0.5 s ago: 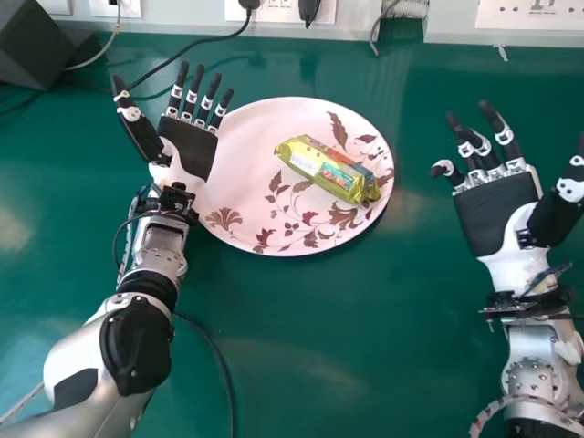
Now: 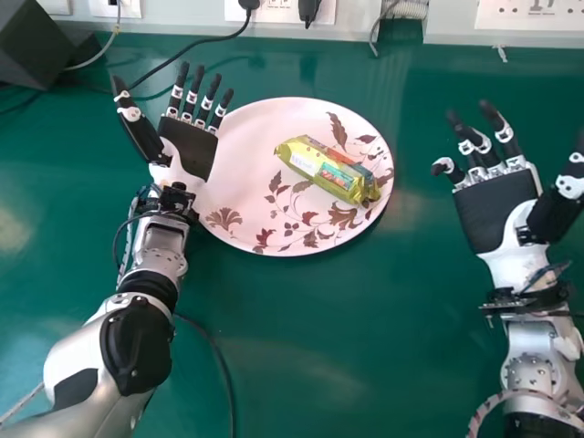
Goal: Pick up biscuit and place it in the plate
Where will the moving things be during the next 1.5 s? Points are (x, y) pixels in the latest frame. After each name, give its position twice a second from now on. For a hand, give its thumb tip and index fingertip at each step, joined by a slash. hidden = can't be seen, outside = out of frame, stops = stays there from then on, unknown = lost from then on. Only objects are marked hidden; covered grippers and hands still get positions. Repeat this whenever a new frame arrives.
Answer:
right robot hand: (582, 130)/(484, 102) (582, 130)/(483, 102) (582, 129)/(491, 98) (582, 129)/(499, 94)

